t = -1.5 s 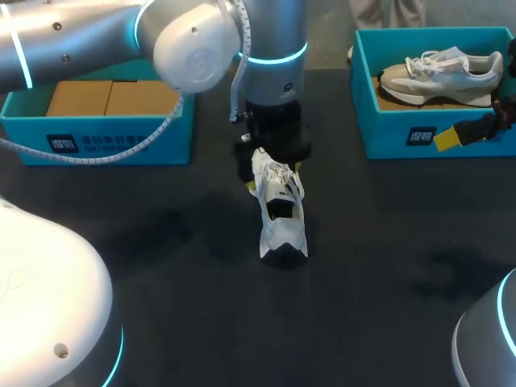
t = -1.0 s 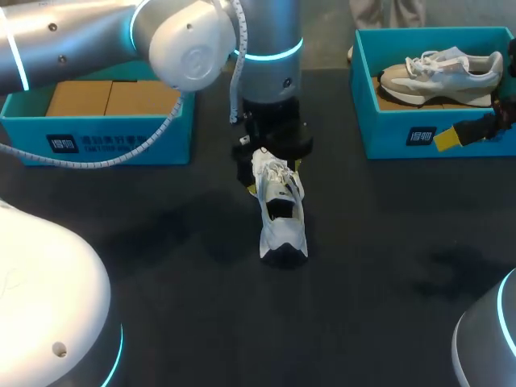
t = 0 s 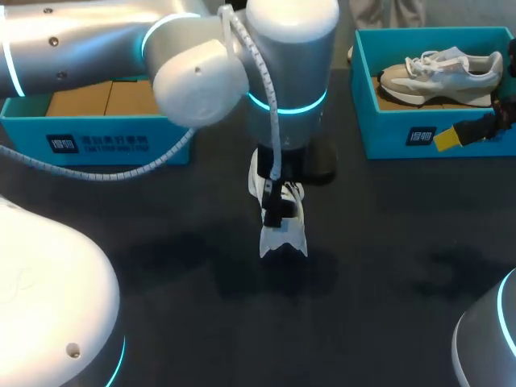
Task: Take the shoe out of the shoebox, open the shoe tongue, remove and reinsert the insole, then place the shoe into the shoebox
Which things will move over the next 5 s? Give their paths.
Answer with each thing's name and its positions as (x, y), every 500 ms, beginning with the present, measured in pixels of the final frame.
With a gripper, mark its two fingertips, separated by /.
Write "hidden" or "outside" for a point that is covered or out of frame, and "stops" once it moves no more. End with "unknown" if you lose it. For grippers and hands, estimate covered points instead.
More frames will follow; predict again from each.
white sneaker with black logo: (279, 207) (279, 207) (279, 207) (279, 207) (277, 202) (271, 183) (266, 159) (263, 146) (261, 133) (257, 117) (249, 98)
robot's left gripper: (278, 185)/(273, 224) (283, 205)/(281, 244) (284, 222)/(284, 260) (287, 233)/(288, 262) (286, 251)/(286, 258) (273, 235)/(275, 242) (273, 204)/(275, 211) (268, 182)/(269, 189) (268, 182)/(269, 190) (268, 182)/(269, 190) (265, 170)/(266, 177)

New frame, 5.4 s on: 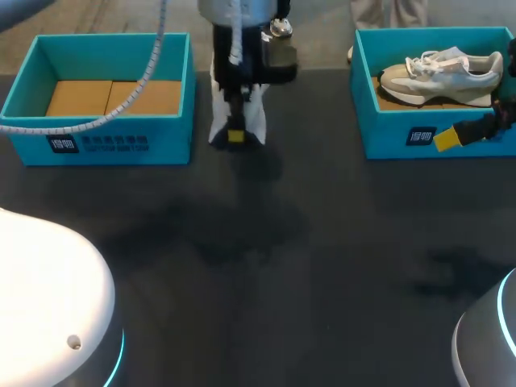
white sneaker with black logo: (239, 81) (211, 69) (181, 58) (168, 50) (164, 48) (132, 40) (93, 36) (66, 35) (66, 36) (77, 43) (89, 53)
robot's left gripper: (237, 135)/(237, 141) (192, 114)/(190, 120) (162, 100)/(160, 105) (155, 90)/(154, 95) (153, 86)/(152, 91) (122, 75)/(121, 80) (80, 73)/(79, 78) (52, 69)/(52, 74) (32, 73)/(28, 78) (26, 71)/(19, 74) (25, 74)/(16, 76)

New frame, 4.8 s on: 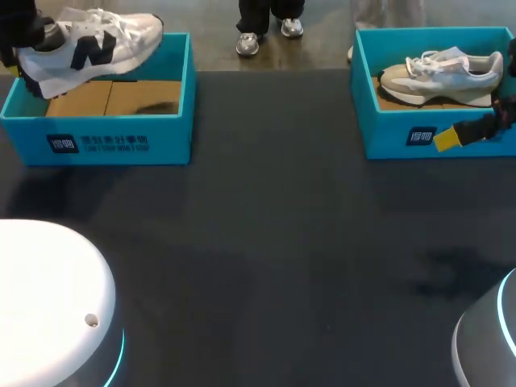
white sneaker with black logo: (89, 51) (88, 57) (86, 61) (80, 60) (79, 61) (83, 66) (87, 69) (97, 77) (107, 85) (109, 89) (110, 93)
robot's left gripper: (26, 72)/(17, 75) (23, 73)/(14, 75) (13, 68)/(3, 68) (10, 64)/(1, 63) (11, 60)/(2, 59) (19, 63)/(11, 62) (19, 63)/(11, 63) (29, 69)/(21, 68) (46, 81)/(39, 80) (51, 89)/(44, 88) (52, 94)/(45, 93)

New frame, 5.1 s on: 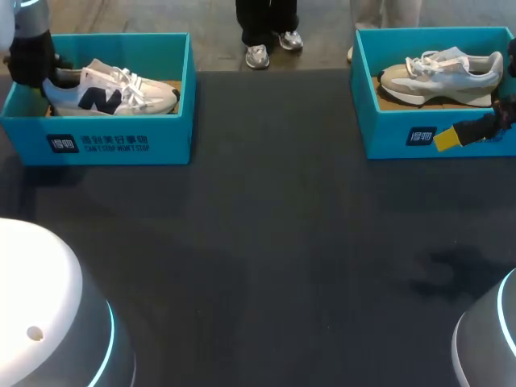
white sneaker with black logo: (110, 94) (105, 91) (102, 93) (102, 97) (104, 101) (105, 105) (109, 110) (110, 116) stops
robot's left gripper: (52, 95)/(45, 94) (46, 95)/(39, 95) (41, 95)/(33, 94) (40, 103)/(33, 103) (42, 111)/(34, 111) (44, 115)/(36, 115) (48, 121)/(41, 121) (55, 122)/(40, 121) (60, 114)/(35, 112) (66, 95)/(28, 94) (62, 75)/(22, 75)

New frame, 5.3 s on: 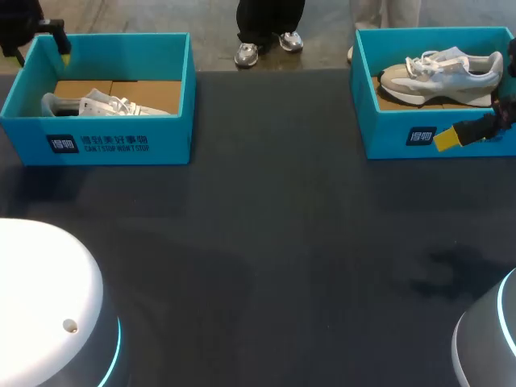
robot's left gripper: (64, 63)/(23, 64) (79, 60)/(41, 75) (91, 61)/(52, 75) (91, 59)/(53, 74) (94, 54)/(65, 79) (87, 55)/(65, 83) (88, 79)/(65, 108) stops
robot's right gripper: (437, 146)/(457, 141) (450, 137)/(477, 135) (485, 83)/outside (483, 80)/(514, 76) (492, 59)/outside (492, 39)/outside (491, 26)/outside (485, 21)/outside (485, 20)/outside (494, 26)/outside (485, 25)/outside

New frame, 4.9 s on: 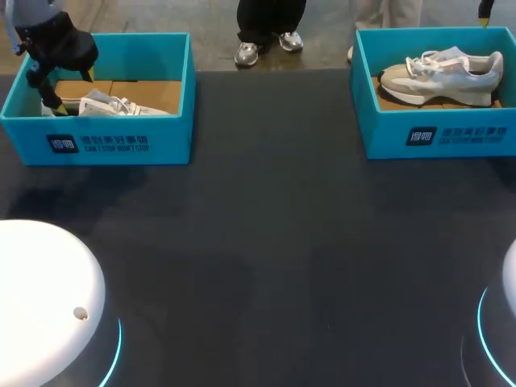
robot's right gripper: (487, 25)/outside (479, 31)/outside (480, 41)/outside (481, 40)/outside (485, 41)/outside (490, 52)/(512, 53) (492, 58)/(511, 59) (489, 67)/(507, 68) (486, 76)/(504, 75) (487, 78)/(503, 78) (493, 77)/(499, 77)

